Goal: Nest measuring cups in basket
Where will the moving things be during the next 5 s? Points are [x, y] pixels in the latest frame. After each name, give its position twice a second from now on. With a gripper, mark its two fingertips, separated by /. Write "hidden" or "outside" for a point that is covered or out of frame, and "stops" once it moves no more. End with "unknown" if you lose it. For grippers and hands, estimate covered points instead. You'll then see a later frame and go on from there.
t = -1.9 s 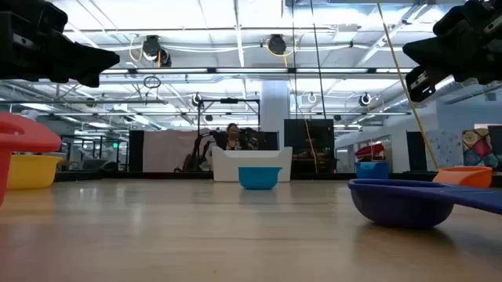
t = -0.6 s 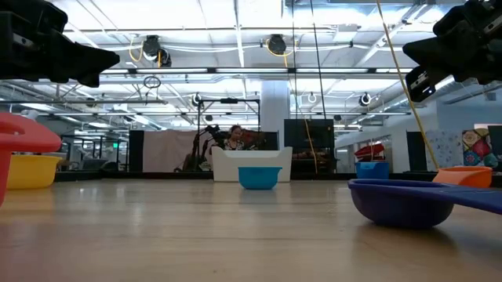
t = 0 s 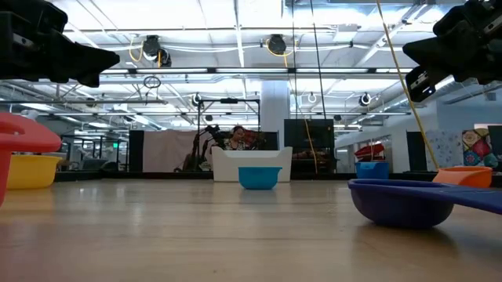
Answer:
robot's left gripper: [118, 59]/[114, 57] [119, 60]/[114, 57] [119, 58]/[115, 56] [118, 41]/[114, 37] [119, 30]/[115, 25] [127, 23]/[125, 18] outside outside [154, 10]/outside outside outside
robot's right gripper: [406, 61]/[406, 61] [406, 61]/[406, 61] [404, 36]/[404, 36] [401, 3]/[401, 3] outside outside outside outside outside/[243, 4] outside outside

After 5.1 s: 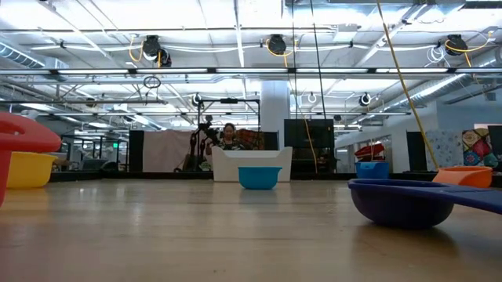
red measuring cup: [12, 150] [12, 150] [12, 150] [12, 150] [12, 150] [12, 150] [12, 150] [8, 146] [2, 139] hidden hidden
robot's right gripper: outside outside/[19, 39] outside/[39, 87] [132, 137]/[150, 146] outside/[39, 40] outside outside outside outside outside outside

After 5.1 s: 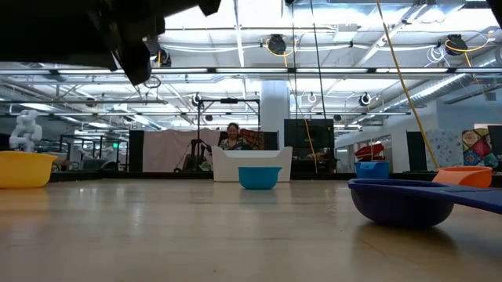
robot's right gripper: outside outside outside outside [242, 78]/[224, 84] [353, 91]/[330, 97] [352, 121]/[345, 118] [346, 145]/[348, 141] [357, 138]/[365, 134] [357, 144]/[366, 142] [353, 163]/[362, 161]

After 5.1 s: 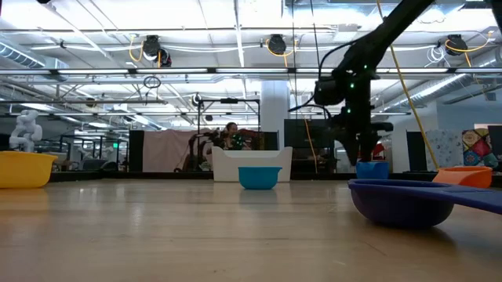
blue measuring cup: [372, 172] [372, 172] [359, 172] [346, 172] [328, 173] [301, 173] stops
robot's right gripper: [352, 168]/[361, 166] [351, 173]/[360, 172] [341, 174]/[350, 173] [326, 174]/[336, 174] [300, 167]/[312, 171] [269, 143]/[282, 155] [275, 126]/[286, 143] [227, 43]/[234, 58] [238, 119]/[243, 122] [285, 146]/[289, 144] [395, 145]/[398, 139]

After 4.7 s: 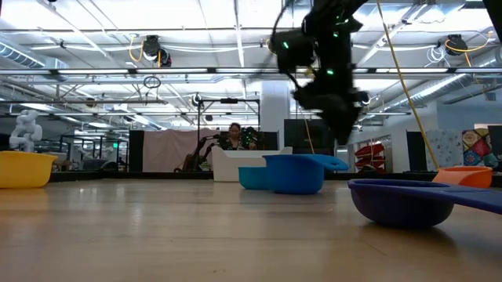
orange measuring cup: [464, 178] [464, 178] [464, 178] [464, 178] [464, 178] [474, 176] [481, 179] [472, 179] [399, 147] [312, 132] [270, 134]
robot's right gripper: [346, 149]/[352, 145] [421, 137]/[423, 132] [474, 140]/[472, 135] [475, 163]/[472, 159] [448, 164]/[456, 159] [451, 183]/[465, 178] [455, 190]/[472, 186] [473, 187]/[474, 186] [375, 146]/[375, 146] [301, 135]/[301, 135] [277, 143]/[277, 143]

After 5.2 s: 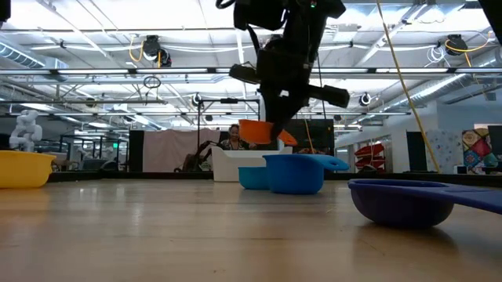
orange measuring cup: [262, 132] [261, 140] [260, 146] [256, 156] [253, 166] [251, 172] stops
robot's right gripper: [268, 140]/[268, 140] [271, 150]/[271, 149] [272, 154]/[266, 152] [266, 153]/[249, 145] [271, 153]/[260, 146] [285, 159]/[282, 156] [277, 144]/[278, 143] [252, 145]/[253, 145] [240, 155]/[242, 153] [243, 173]/[245, 170] [243, 180]/[245, 176]

